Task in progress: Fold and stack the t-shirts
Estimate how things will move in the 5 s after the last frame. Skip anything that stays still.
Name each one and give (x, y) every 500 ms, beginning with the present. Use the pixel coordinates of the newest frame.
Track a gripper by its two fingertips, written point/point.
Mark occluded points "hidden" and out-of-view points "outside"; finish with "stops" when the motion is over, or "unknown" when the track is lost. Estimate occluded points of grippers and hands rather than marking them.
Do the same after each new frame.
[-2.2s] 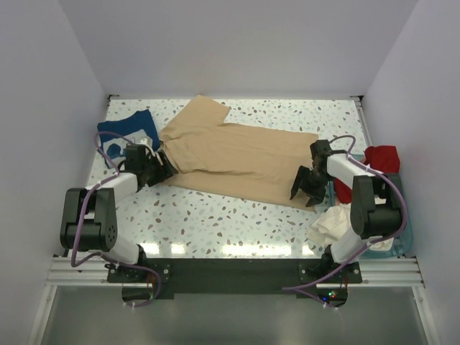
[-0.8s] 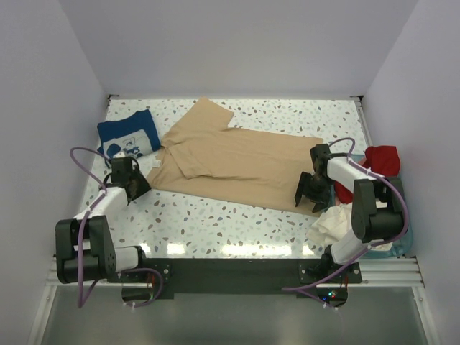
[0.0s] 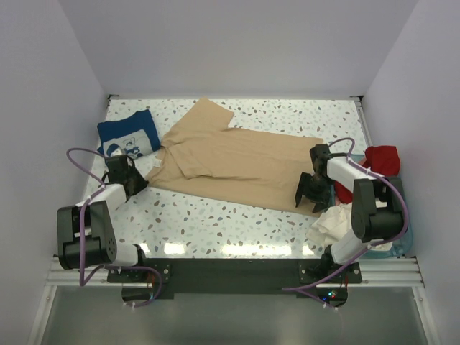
tan t-shirt: (236, 160) (237, 163) (235, 164) (234, 166) (234, 166) (233, 170) (230, 179) stops
robot's left gripper: (145, 183)/(146, 183) (142, 185)/(143, 185) (138, 188)/(138, 188) (124, 179)/(135, 173) (163, 179)/(174, 174) (164, 191)/(175, 182) (158, 206)/(168, 197) (171, 203)/(183, 197) (180, 196)/(191, 192) (188, 191)/(190, 190) (198, 177)/(199, 177)
robot's right gripper: (298, 206)/(313, 212) (300, 209)/(315, 214) (300, 209)/(316, 214) (301, 209)/(318, 214) (284, 198)/(301, 201) (282, 208)/(299, 212) (282, 217)/(299, 221) (280, 210)/(297, 214) stops

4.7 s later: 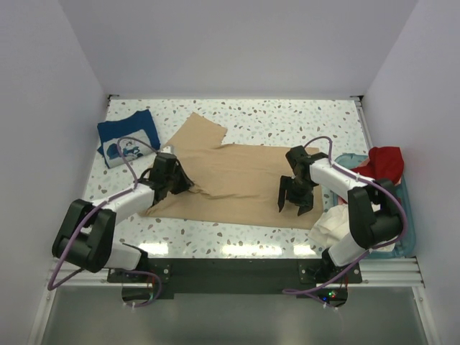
tan t-shirt: (230, 179) (230, 179) (230, 179) (230, 179) (230, 179) (230, 179) (230, 179) (230, 179) (230, 179) (228, 183) (225, 192)
robot's left gripper: (192, 184)/(192, 184) (202, 174)/(202, 174) (206, 169)/(213, 167) (217, 166)/(223, 163) (198, 161)/(209, 156) (202, 182)/(212, 177) (213, 181)/(223, 176) (214, 171)/(226, 166) (181, 187)/(193, 181) (177, 196)/(189, 189) (172, 207)/(184, 198)

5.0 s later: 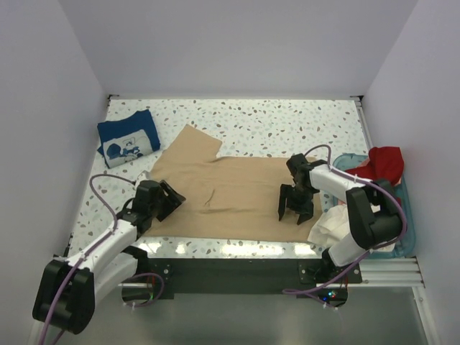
robot's left gripper: (172, 209)/(183, 199) (168, 215)/(179, 204) (167, 177)/(182, 169) (172, 165)/(188, 157) (174, 156)/(191, 150) (173, 135)/(188, 130) (176, 128)/(187, 126) (178, 128)/(186, 127) (183, 128)/(183, 128) (184, 122)/(184, 122) (184, 123)/(184, 123)
robot's right gripper: (280, 220)/(297, 224) (283, 222)/(301, 225) (297, 166)/(310, 169) (302, 157)/(311, 160) (303, 158)/(311, 161) (308, 159)/(308, 159) (310, 165)/(310, 165) (311, 170)/(311, 170) (311, 170)/(311, 170) (312, 159)/(312, 159) (308, 161)/(315, 163)

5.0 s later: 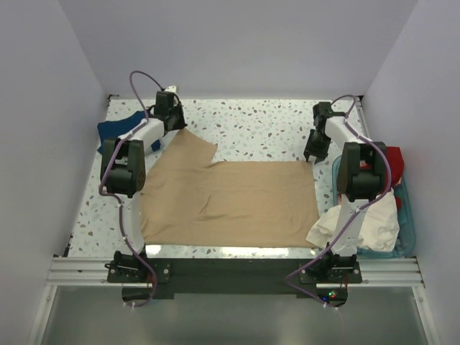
tan t-shirt: (222, 199) (222, 199) (225, 191) (226, 177) (226, 179) (227, 184) (227, 190) stops
robot's left gripper: (184, 123)/(184, 123) (183, 125)/(183, 125) (182, 118)/(182, 118) (183, 92)/(183, 92) (184, 120)/(184, 120) (175, 145)/(175, 145) (164, 158)/(164, 158) (158, 170)/(158, 170) (155, 178)/(155, 178) (155, 189)/(160, 187) (161, 188)/(168, 184)
robot's right gripper: (308, 161)/(315, 163) (308, 163)/(309, 163) (310, 158)/(310, 158) (310, 144)/(310, 144) (312, 152)/(312, 152) (315, 161)/(315, 161) (317, 168)/(317, 168) (318, 179)/(318, 179) (310, 188)/(324, 192) (302, 176)/(317, 180) (298, 174)/(313, 177)

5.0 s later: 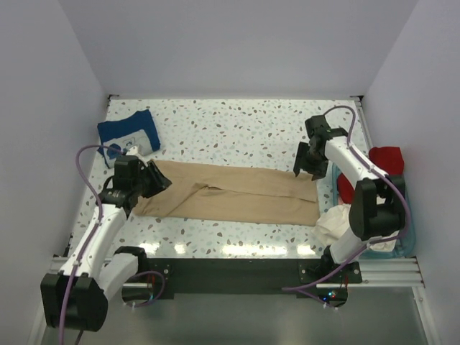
robot's left gripper: (163, 186)/(170, 182) (177, 178)/(184, 175) (179, 178)/(186, 175) (186, 180)/(188, 180) (191, 175)/(191, 175) (194, 189)/(194, 189) (197, 198)/(198, 198) (203, 203)/(208, 200) (194, 184)/(202, 180) (180, 188)/(189, 185) (177, 198)/(186, 196)
robot's right gripper: (297, 175)/(311, 179) (294, 186)/(308, 189) (293, 186)/(307, 189) (293, 186)/(306, 190) (293, 187)/(306, 191) (294, 193)/(307, 197) stops

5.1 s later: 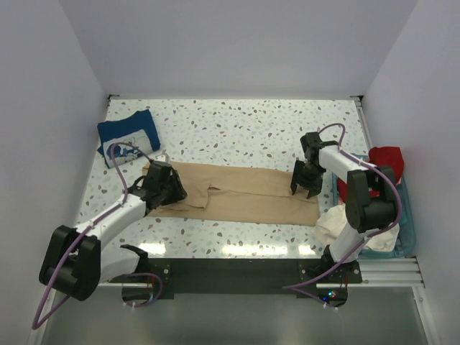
robot's left gripper: (177, 197)/(186, 194) (179, 204)/(188, 201) (179, 192)/(188, 188) (176, 207)/(185, 204) (180, 212)/(188, 208) (178, 196)/(187, 192) (171, 206)/(181, 203) (174, 211)/(183, 207) (173, 207)/(183, 203) (143, 159)/(151, 155) (147, 165)/(153, 163)

